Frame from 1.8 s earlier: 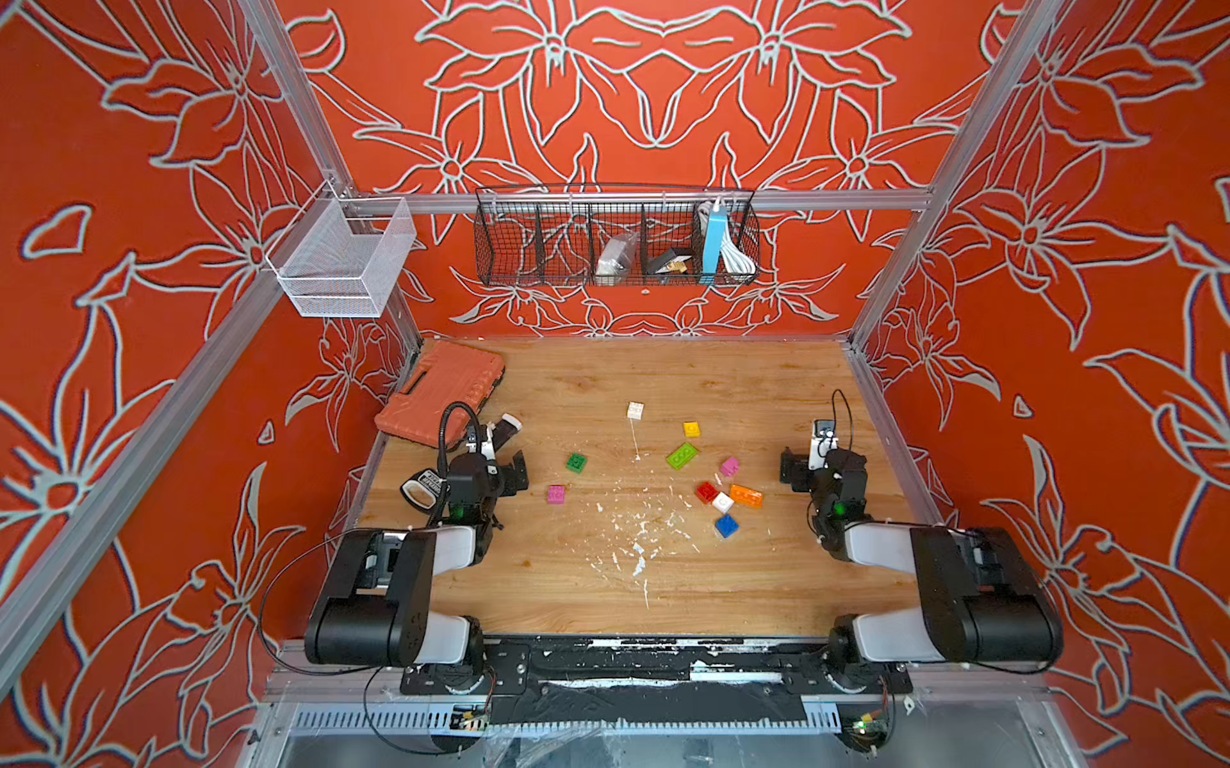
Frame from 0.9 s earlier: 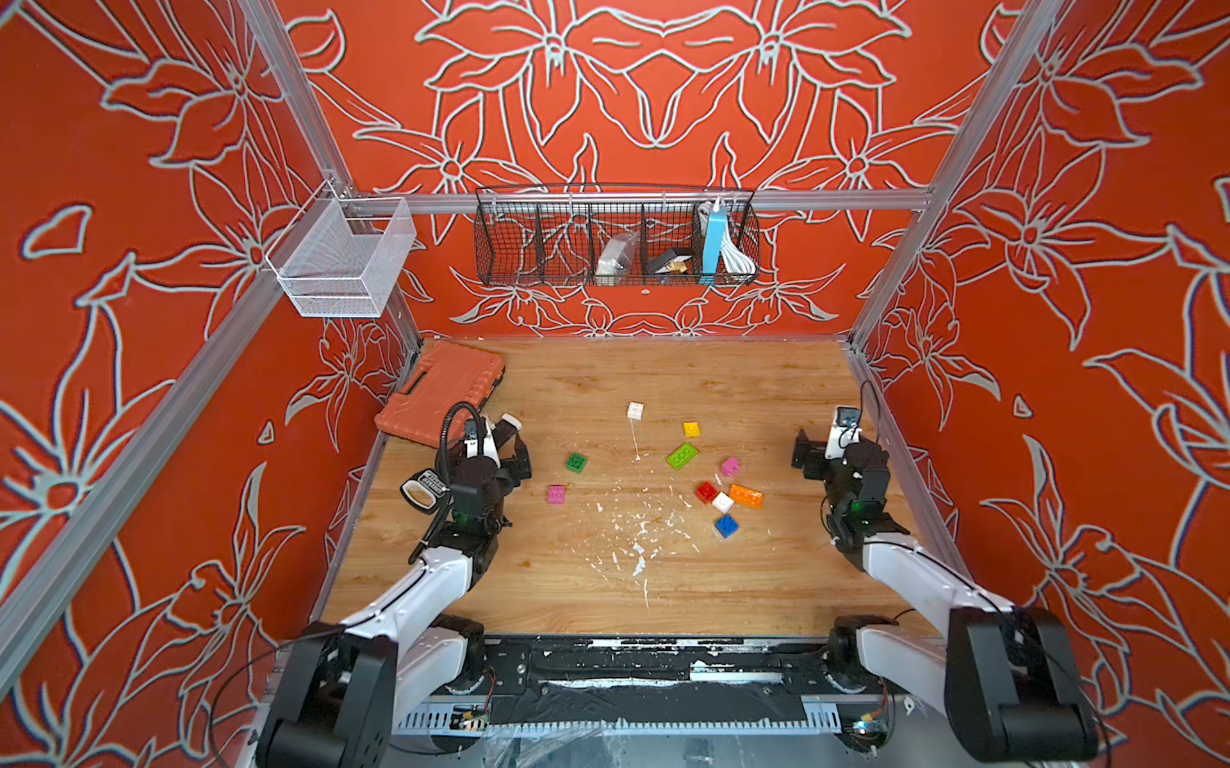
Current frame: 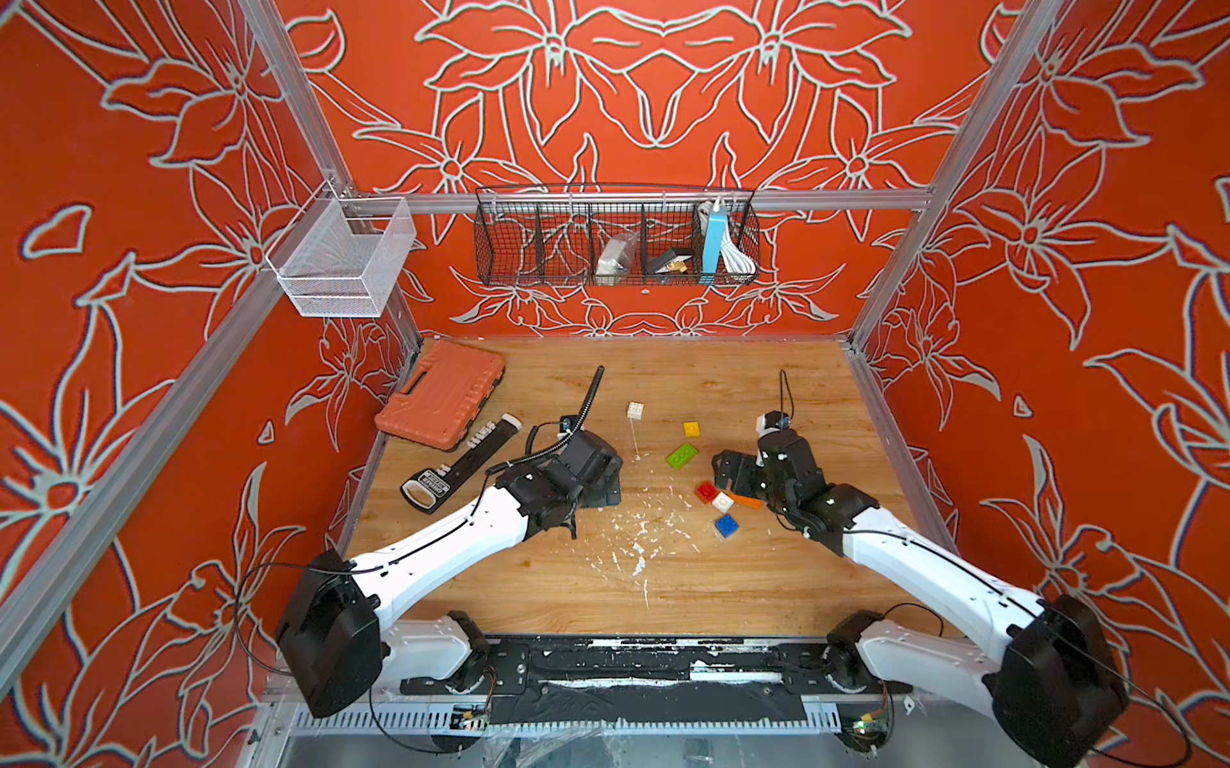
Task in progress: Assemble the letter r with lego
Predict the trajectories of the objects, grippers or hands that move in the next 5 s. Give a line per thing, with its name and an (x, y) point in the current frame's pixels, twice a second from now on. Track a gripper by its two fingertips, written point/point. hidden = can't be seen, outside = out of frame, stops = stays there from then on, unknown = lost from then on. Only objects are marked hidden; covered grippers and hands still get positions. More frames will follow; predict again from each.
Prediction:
robot's left gripper: (561, 480)/(611, 477) (562, 520)/(608, 518) (538, 501)/(577, 493) (538, 496)/(565, 492) (550, 496)/(564, 494) (609, 502)/(623, 505) (640, 511)/(652, 517) (625, 502)/(658, 517) (590, 519)/(627, 524) stops
robot's right gripper: (715, 459)/(758, 468) (710, 502)/(755, 500) (708, 503)/(752, 494) (702, 500)/(741, 492) (700, 496)/(737, 488) (750, 486)/(793, 487) (750, 500)/(793, 503) (742, 512)/(782, 508) (713, 524)/(743, 509) stops

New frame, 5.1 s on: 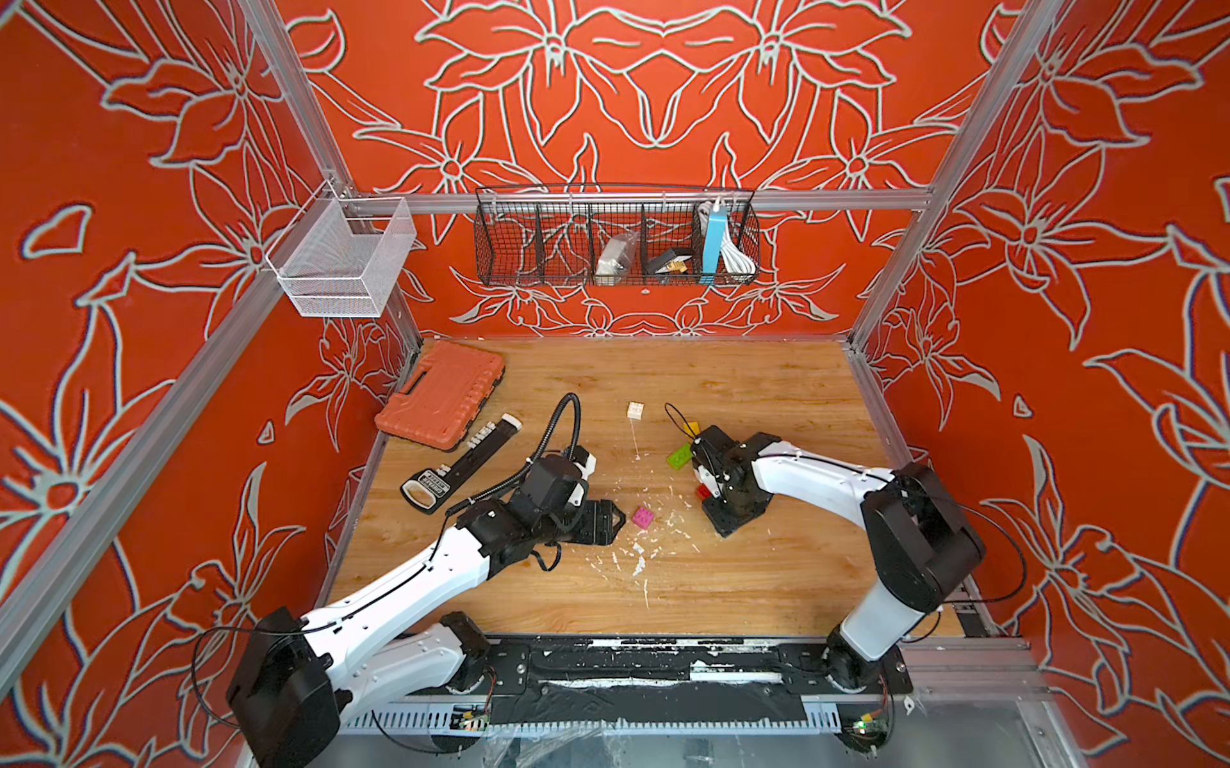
robot's left gripper: (590, 517)/(625, 519) (592, 518)/(625, 521) (585, 522)/(627, 519) (571, 520)/(608, 511) (559, 530)/(585, 511) stops
robot's right gripper: (718, 529)/(738, 517) (719, 531)/(733, 523) (727, 514)/(742, 509) (671, 488)/(683, 484) (641, 514)/(652, 504) (641, 517)/(650, 506) stops

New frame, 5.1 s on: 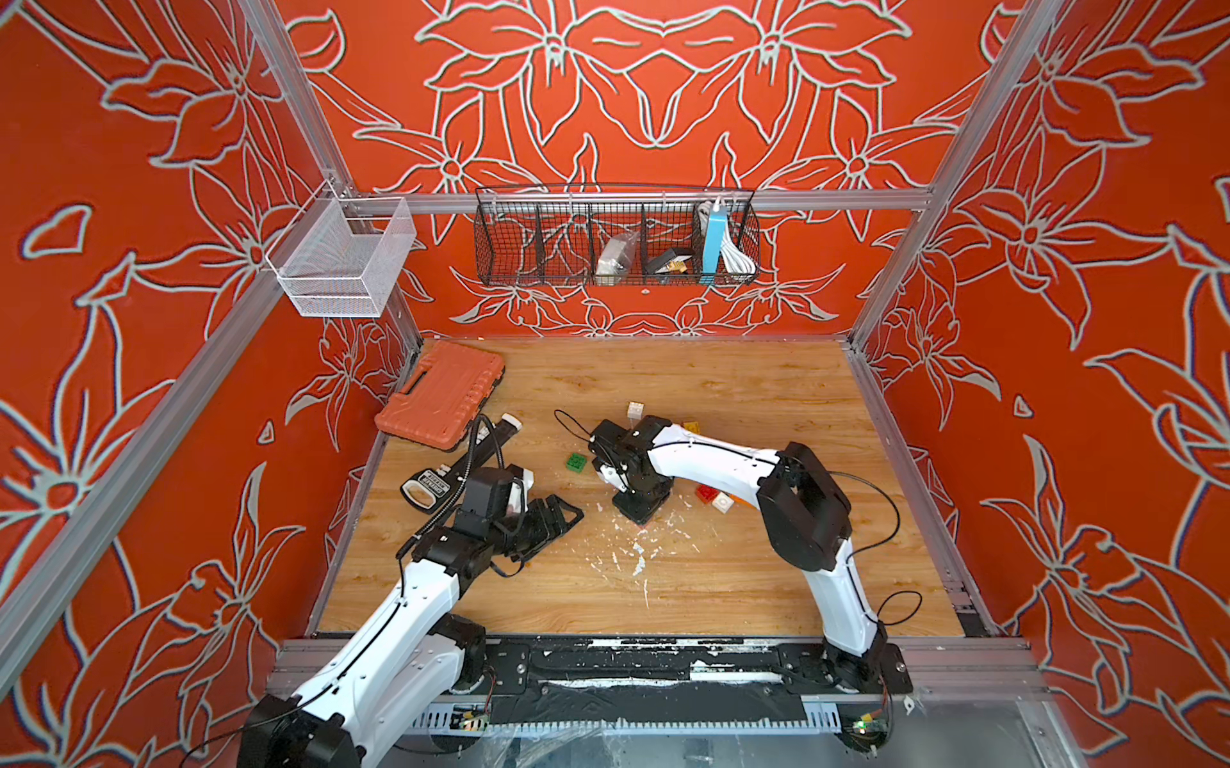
dark green lego brick: (575, 461) (575, 461) (575, 461) (575, 461) (575, 461) (575, 461) (575, 461) (575, 461) (596, 394) (619, 403) (638, 402)
robot's left gripper: (557, 534)/(582, 515) (556, 534)/(582, 515) (539, 509)/(576, 490) (531, 479)/(570, 469) (553, 456)/(587, 458) (561, 453)/(591, 460) (566, 459)/(586, 466) (574, 460)/(587, 464) (598, 384)/(611, 390) (620, 399)/(628, 416) (644, 389)/(648, 411)
robot's right gripper: (637, 523)/(646, 512) (637, 526)/(648, 516) (624, 516)/(651, 496) (664, 489)/(705, 467) (694, 481)/(733, 473) (700, 477)/(737, 468) (701, 479)/(737, 469) (704, 480)/(741, 471) (704, 438)/(744, 432) (681, 400)/(697, 404) (664, 413)/(669, 412)

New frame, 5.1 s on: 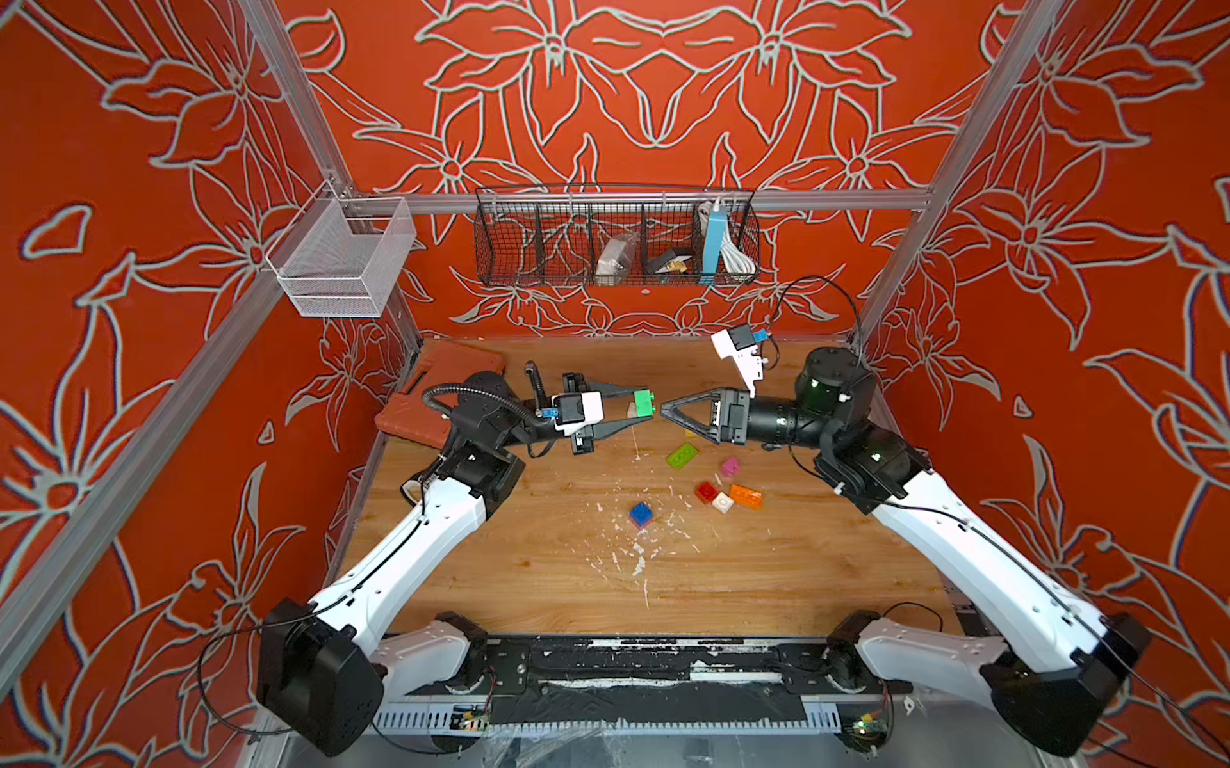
dark green lego brick: (642, 401) (642, 411) (642, 411) (644, 414) (658, 422) (686, 445) hidden hidden hidden hidden hidden
robot's left gripper: (647, 393)/(650, 415) (648, 402)/(650, 424) (648, 403)/(650, 425) (648, 404)/(650, 427) (630, 383)/(645, 453) (581, 443)/(618, 464) (567, 496)/(609, 486) (566, 533)/(603, 514) stops
robot's right gripper: (661, 410)/(666, 410) (643, 412)/(648, 414) (642, 415)/(645, 415) (641, 416)/(643, 416) (658, 422)/(664, 419) (685, 462)/(699, 459) (671, 505)/(685, 499) (650, 512)/(663, 505) (639, 516)/(652, 509) stops

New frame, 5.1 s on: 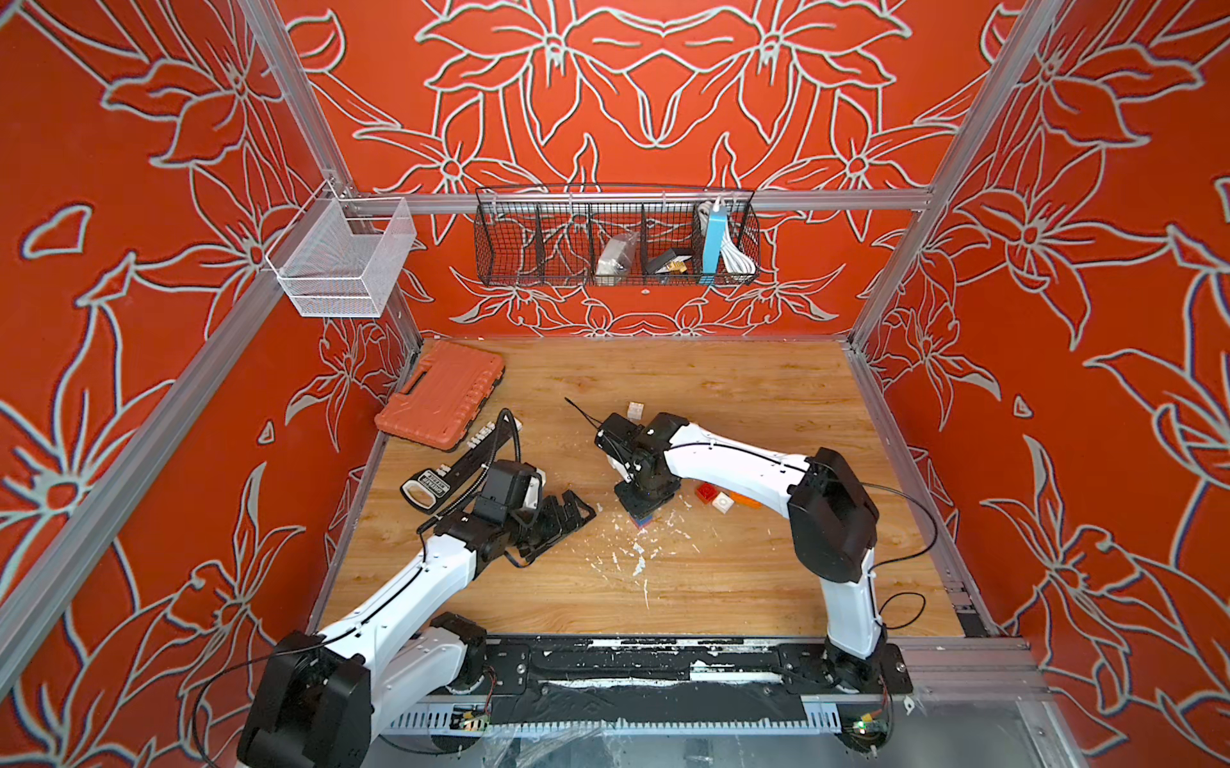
robot's left gripper: (560, 537)/(594, 514) (559, 537)/(593, 514) (558, 534)/(592, 511) (551, 529)/(585, 506) (547, 529)/(582, 507) (546, 524)/(581, 503) (548, 488)/(590, 475) (611, 451)/(656, 456) (652, 452)/(686, 468) (665, 448)/(691, 465) (630, 406)/(662, 415)
robot's right gripper: (637, 512)/(649, 504) (636, 514)/(648, 506) (636, 517)/(648, 508) (638, 515)/(650, 506) (629, 499)/(641, 490) (620, 508)/(642, 492) (637, 490)/(676, 466) (701, 466)/(746, 458) (739, 460)/(769, 477) (746, 464)/(772, 482) (752, 471)/(783, 491)

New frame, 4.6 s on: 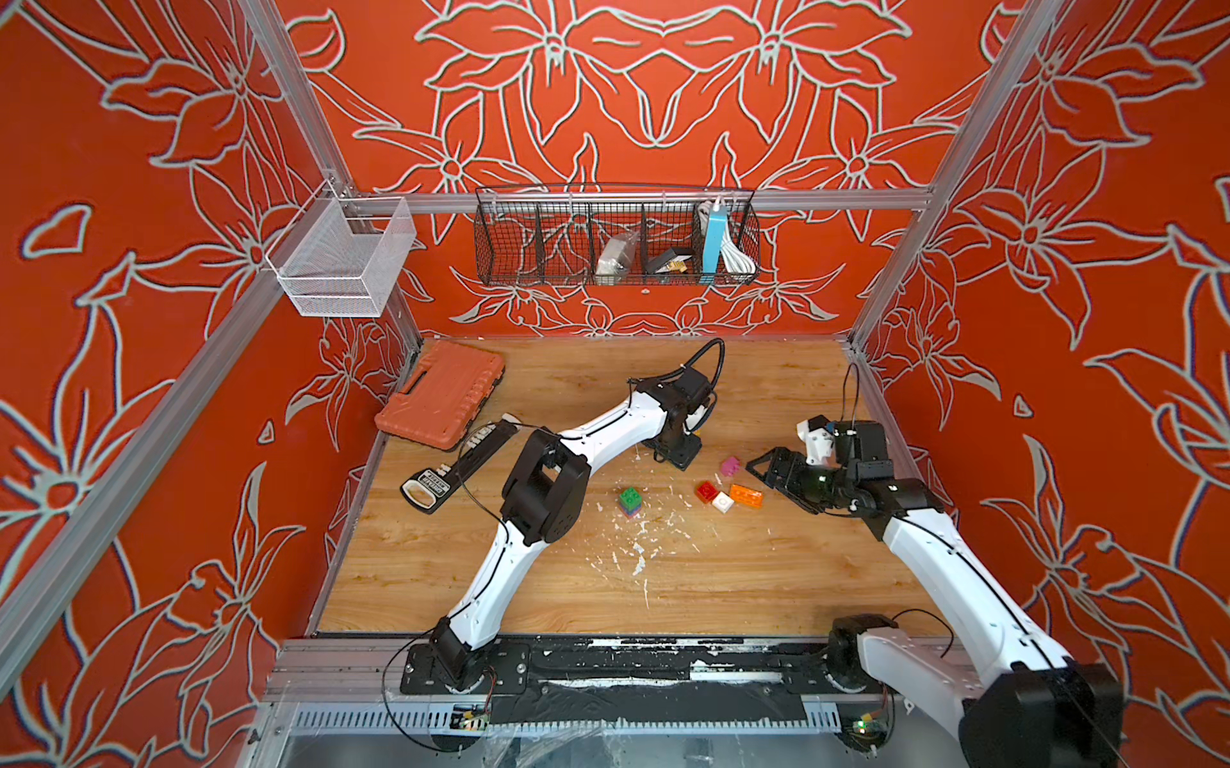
yellow lego brick: hidden (690, 428) hidden hidden hidden hidden hidden (680, 324) (653, 357) (631, 386) (643, 377)
robot's left gripper: (665, 448)/(688, 463) (622, 397)/(657, 406) (661, 419)/(690, 430) (670, 425)/(704, 432) (682, 429)/(707, 434) (684, 429)/(703, 433) (687, 429)/(700, 432) (698, 365)/(712, 369) (645, 394)/(656, 404) (628, 386)/(638, 404) (645, 366)/(652, 388)
robot's right gripper: (748, 466)/(776, 485) (752, 471)/(782, 491) (751, 472)/(782, 494) (753, 474)/(787, 497) (754, 477)/(787, 500) (754, 477)/(787, 500) (754, 477)/(787, 500) (753, 444)/(782, 465) (697, 388)/(714, 403) (671, 383)/(674, 396) (667, 372)/(657, 384)

